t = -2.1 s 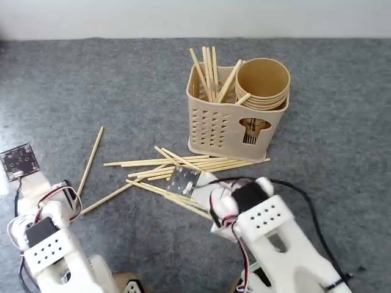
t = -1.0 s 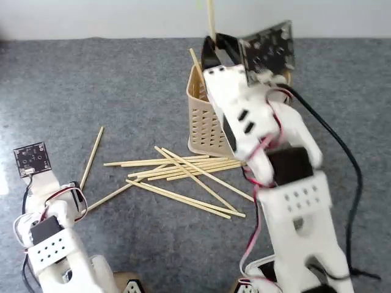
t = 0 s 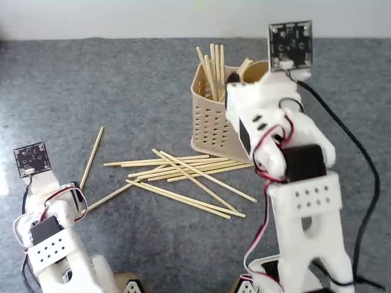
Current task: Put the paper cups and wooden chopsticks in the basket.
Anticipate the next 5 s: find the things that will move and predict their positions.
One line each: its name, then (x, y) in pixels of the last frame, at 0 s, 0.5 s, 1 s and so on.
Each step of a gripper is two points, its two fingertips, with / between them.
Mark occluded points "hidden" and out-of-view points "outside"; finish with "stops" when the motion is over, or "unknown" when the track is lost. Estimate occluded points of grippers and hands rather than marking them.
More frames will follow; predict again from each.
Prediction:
wooden chopstick: (89, 165) (89, 165) (89, 165) (89, 165) (89, 165) hidden hidden hidden (94, 95) (124, 65) (168, 52)
left gripper: (68, 199)/(76, 195) (74, 187)/(83, 184) (80, 175)/(90, 172) (79, 157)/(92, 157) (86, 144)/(103, 148) (87, 131)/(102, 136) (87, 118)/(97, 121) (86, 105)/(92, 107) (90, 68)/(95, 69) (112, 18)/(118, 17) (151, 3)/(158, 3)
right gripper: (233, 74)/(255, 73) (255, 123)/(274, 123) (277, 172)/(292, 173) (275, 191)/(290, 192) (273, 194)/(287, 195) stops

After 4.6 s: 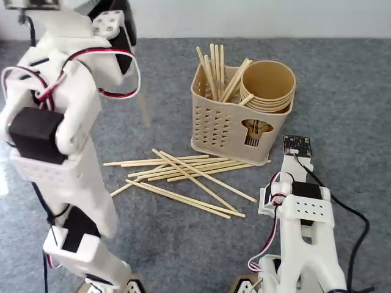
wooden chopstick: (132, 58) (177, 51) (195, 58) (197, 74) (201, 92) stops
wooden chopstick: (178, 199) (178, 199) (178, 199) (178, 199) (178, 199) (178, 199) (178, 199) (178, 199) (178, 199) (176, 202) (172, 207)
left gripper: (117, 7)/(124, 6) (159, 2)/(166, 2) (181, 9)/(188, 9) (177, 32)/(189, 32) (164, 60)/(186, 62) (160, 126)/(181, 132) (181, 173)/(193, 188) (197, 202)/(202, 221) (204, 203)/(208, 221) (208, 202)/(211, 214) (205, 195)/(207, 200)

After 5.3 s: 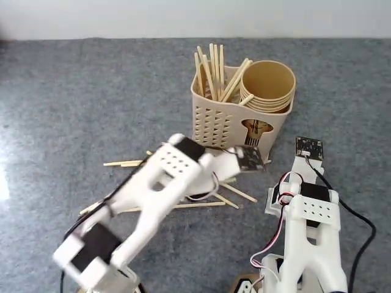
wooden chopstick: (182, 193) (170, 169) (192, 92) (204, 57) (207, 67) (204, 86) stops
left gripper: (199, 186)/(201, 190) (181, 156)/(184, 161) (195, 78)/(201, 82) (210, 34)/(217, 35) (211, 38)/(226, 40) (180, 50)/(208, 56) (159, 96)/(185, 104) (149, 147)/(164, 158) (143, 167)/(152, 181) (109, 168)/(121, 180) (67, 176)/(82, 183)
right gripper: (279, 195)/(294, 197) (279, 195)/(294, 197) (279, 195)/(294, 197) (278, 194)/(293, 196) (277, 194)/(292, 196) (277, 194)/(292, 196) (277, 194)/(292, 196) (277, 194)/(292, 196) (277, 194)/(292, 196) (272, 190)/(287, 190) (246, 179)/(260, 175)

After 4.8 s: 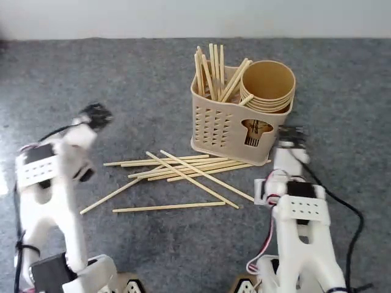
wooden chopstick: (192, 180) (192, 180) (192, 180) (192, 180) (191, 180) (190, 180) (189, 154) (188, 112) (198, 78) (210, 46) (217, 43)
wooden chopstick: (208, 176) (208, 176) (208, 176) (208, 177) (204, 180) (201, 183) hidden hidden hidden (216, 43) (218, 52)
wooden chopstick: (156, 161) (156, 161) (156, 161) (156, 159) (154, 151) (152, 143) (152, 140) stops
wooden chopstick: (175, 162) (175, 162) (175, 162) (174, 162) (171, 164) (167, 165) (169, 140) (175, 97) (189, 59) (206, 23) (218, 20)
left gripper: (77, 165)/(92, 174) (51, 192)/(68, 197) (59, 198)/(75, 202) (65, 203)/(81, 207) stops
right gripper: (267, 185)/(282, 185) (214, 169)/(227, 159) (186, 171)/(199, 158) (164, 172)/(176, 157) (165, 170)/(174, 159) (167, 168)/(172, 161) (171, 144)/(176, 139) (176, 105)/(184, 100) (189, 62)/(197, 59) (203, 18)/(211, 17) (213, 14)/(222, 14)

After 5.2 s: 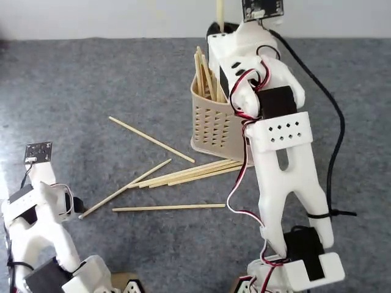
wooden chopstick: (219, 49) (201, 96) (201, 96) (201, 96) (201, 96) (201, 96) (201, 96) (201, 98) (200, 101) (200, 105) (200, 106)
wooden chopstick: (219, 58) (203, 93) (203, 93) (203, 93) (203, 93) (203, 93) (203, 93) (202, 95) (202, 99) (201, 102) (201, 103)
wooden chopstick: (221, 27) (213, 82) (213, 82) (213, 82) (213, 82) (213, 82) (213, 82) (213, 84) (213, 86) (213, 88) hidden
wooden chopstick: (125, 189) (125, 189) (125, 189) (125, 189) (124, 188) (121, 185) (118, 182) stops
wooden chopstick: (179, 173) (179, 173) (179, 173) (179, 173) (179, 173) (178, 173) (177, 173) (172, 160) (163, 138) (154, 116) (183, 71)
wooden chopstick: (189, 173) (189, 173) (189, 173) (189, 173) (189, 173) (189, 171) (188, 169) (183, 158) (175, 141) (167, 124) (190, 79)
wooden chopstick: (199, 174) (199, 174) (199, 174) (199, 174) (199, 174) (199, 173) (199, 171) (196, 173) (192, 175) (187, 178) (186, 179)
wooden chopstick: (219, 173) (219, 173) (219, 173) (219, 173) (219, 172) (219, 171) (219, 169) (220, 173) (221, 180) (222, 187) (222, 188)
right gripper: (215, 24)/(225, 23) (221, 47)/(243, 46) (204, 95)/(222, 89) (188, 143)/(202, 131) (175, 181)/(184, 165) (174, 177)/(181, 166) (173, 174)/(177, 166) (170, 162)/(173, 156) (165, 144)/(169, 138) (159, 126)/(164, 120) (183, 77)/(190, 72)

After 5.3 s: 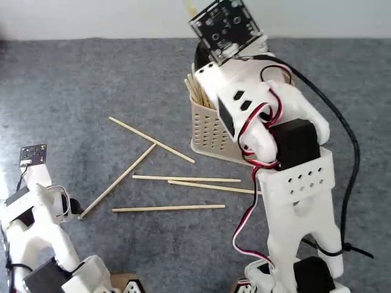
wooden chopstick: (206, 40) (229, 26) (222, 6) (208, 12) (216, 38) (224, 63) (233, 93) stops
wooden chopstick: (210, 48) (230, 34) (224, 13) (210, 19) (219, 47) (230, 70) hidden (234, 119) stops
left gripper: (65, 207)/(81, 210) (65, 207)/(81, 210) (65, 207)/(81, 210) (65, 207)/(81, 210) (65, 207)/(81, 210) (65, 207)/(81, 210) (65, 207)/(81, 210) (69, 203)/(85, 206) (87, 183)/(104, 188) (109, 166)/(126, 175) (129, 159)/(145, 169)
right gripper: (202, 43)/(210, 40) (222, 26)/(233, 23) (216, 0)/(226, 0) (201, 6)/(212, 6) (211, 39)/(222, 38) (221, 71)/(235, 68) (233, 91)/(257, 90) (250, 141)/(268, 140) (271, 172)/(281, 171) (283, 178)/(291, 178) (287, 178)/(295, 179)

